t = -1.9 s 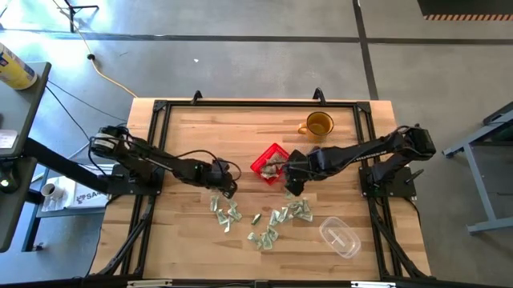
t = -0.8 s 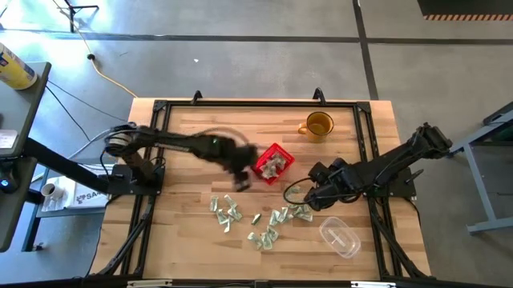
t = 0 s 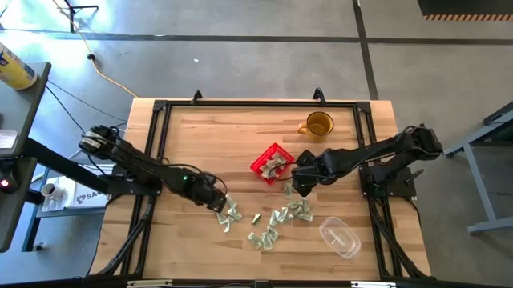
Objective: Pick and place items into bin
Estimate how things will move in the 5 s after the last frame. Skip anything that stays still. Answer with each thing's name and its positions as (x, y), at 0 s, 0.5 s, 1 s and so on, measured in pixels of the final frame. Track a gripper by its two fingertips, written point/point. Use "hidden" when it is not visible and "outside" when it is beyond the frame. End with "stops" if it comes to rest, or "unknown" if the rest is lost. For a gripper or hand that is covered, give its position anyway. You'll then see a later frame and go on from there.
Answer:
pale green packet 3: (304, 214) (304, 214) (304, 214) (304, 214) (304, 214) hidden hidden hidden (274, 164) stops
robot's left gripper: (208, 199)/(218, 203) (211, 198)/(215, 200) (243, 169)/(244, 169) (267, 165)/(269, 167) (259, 159)/(262, 171) (242, 165)/(246, 179) (238, 163)/(242, 177) (223, 167)/(226, 177) (214, 188)/(219, 197) (229, 191)/(226, 204) (233, 195)/(228, 204)
robot's right gripper: (304, 178)/(314, 167) (307, 179)/(318, 168) (317, 183)/(329, 172) (318, 198)/(329, 186) (313, 225)/(319, 211) (309, 227)/(311, 212) (303, 224)/(304, 218) (296, 193)/(296, 192) (280, 166)/(282, 162) (285, 185)/(288, 171) (298, 196)/(303, 180)

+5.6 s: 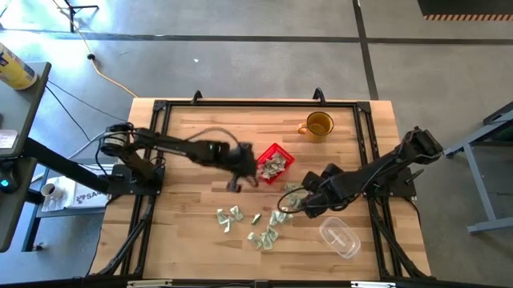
pale green packet 6: (221, 216) (221, 216) (221, 216) (221, 216) (221, 216) (221, 216) (221, 216) (221, 216) (224, 216) (225, 206) hidden
robot's left gripper: (254, 169)/(253, 171) (267, 156)/(266, 168) (238, 158)/(238, 171) (204, 177)/(207, 184) (206, 195)/(208, 202) (208, 206)/(210, 213) (223, 207)/(221, 216) (224, 212)/(219, 219) (224, 202)/(220, 210) (221, 202)/(217, 209) (225, 190)/(224, 191)
robot's right gripper: (309, 194)/(318, 180) (309, 211)/(316, 196) (306, 211)/(311, 198) (307, 203)/(309, 199) (296, 174)/(296, 174) (273, 162)/(275, 160) (278, 184)/(282, 167) (288, 198)/(295, 180) (289, 193)/(297, 176) (289, 190)/(297, 172) (294, 188)/(302, 171)

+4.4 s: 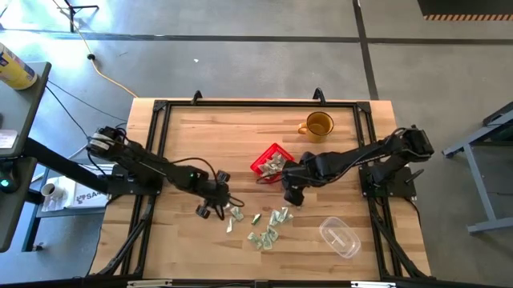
pale green packet 6: (225, 206) hidden (265, 160) (269, 164) stops
pale green packet 7: (236, 213) (236, 213) (236, 213) (236, 213) (236, 213) (236, 213) (236, 213) (243, 203) (256, 184) (269, 165) (273, 160)
robot's left gripper: (225, 197)/(221, 204) (221, 200)/(220, 201) (265, 152)/(265, 154) (268, 158)/(267, 163) (228, 173)/(229, 183) (237, 205)/(231, 216) (240, 208)/(234, 216) (247, 182)/(246, 185) (265, 151)/(266, 157) (252, 169)/(251, 180) (223, 176)/(225, 183)
robot's right gripper: (289, 190)/(297, 173) (290, 187)/(298, 170) (305, 188)/(316, 172) (305, 190)/(317, 174) (302, 188)/(312, 172) (295, 191)/(302, 173) (294, 191)/(303, 174) (301, 186)/(309, 169) (311, 198)/(319, 182) (300, 194)/(307, 180) (293, 192)/(297, 181)

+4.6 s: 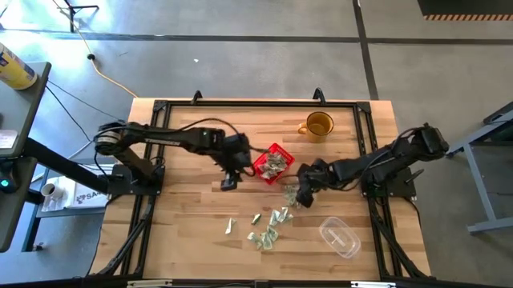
robot's left gripper: (243, 172)/(242, 182) (219, 177)/(221, 184) (210, 185)/(212, 192) (210, 194)/(213, 201) (210, 190)/(213, 197) (209, 189)/(212, 197) (208, 189)/(210, 196) (207, 189)/(210, 196) (208, 187)/(211, 195) (210, 192)/(213, 200) (219, 208)/(224, 213)
robot's right gripper: (296, 192)/(303, 178) (293, 192)/(296, 183) (289, 181)/(290, 180) (283, 161)/(283, 161) (288, 190)/(289, 179) (281, 190)/(284, 180) (281, 184)/(283, 179) (284, 176)/(284, 176) (289, 164)/(289, 164) (270, 165)/(271, 164) (275, 174)/(283, 164)

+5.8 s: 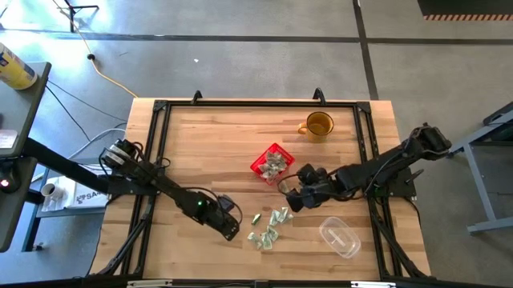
pale green packet 9: hidden hidden hidden (230, 226) hidden hidden hidden hidden (277, 159) stops
robot's left gripper: (226, 219)/(231, 224) (233, 220)/(239, 225) (229, 218)/(235, 223) (223, 217)/(227, 225) (224, 228)/(229, 235) (226, 223)/(231, 230) (233, 217)/(233, 218) (263, 180)/(264, 182) (268, 157)/(272, 162) (247, 164)/(252, 175) (216, 176)/(221, 182)
robot's right gripper: (287, 194)/(298, 185) (289, 202)/(300, 193) (290, 200)/(301, 191) (292, 200)/(302, 190) (292, 200)/(303, 190) (292, 200)/(303, 191) (293, 201)/(304, 191) (324, 204)/(334, 191) (328, 206)/(338, 194) (307, 206)/(312, 191) (297, 208)/(308, 200)

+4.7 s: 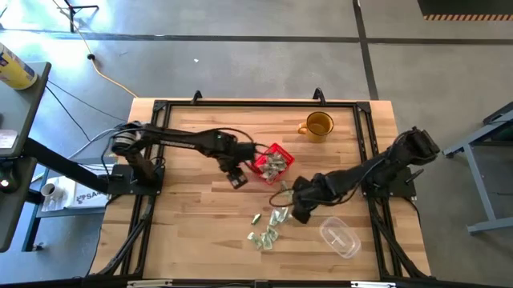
robot's left gripper: (232, 168)/(237, 176) (211, 177)/(216, 183) (211, 176)/(216, 182) (216, 174)/(221, 180) (228, 174)/(233, 179) (239, 189)/(244, 195) (250, 205)/(256, 212) (254, 213)/(261, 220) (257, 218)/(265, 225) (255, 216)/(259, 220) (268, 183)/(269, 184)
robot's right gripper: (297, 208)/(305, 195) (295, 208)/(308, 201) (301, 204)/(303, 203) (289, 170)/(290, 169) (273, 168)/(278, 165) (292, 179)/(305, 172) (322, 205)/(334, 196) (328, 196)/(339, 187) (328, 191)/(339, 181) (327, 189)/(338, 179) (324, 186)/(336, 176)

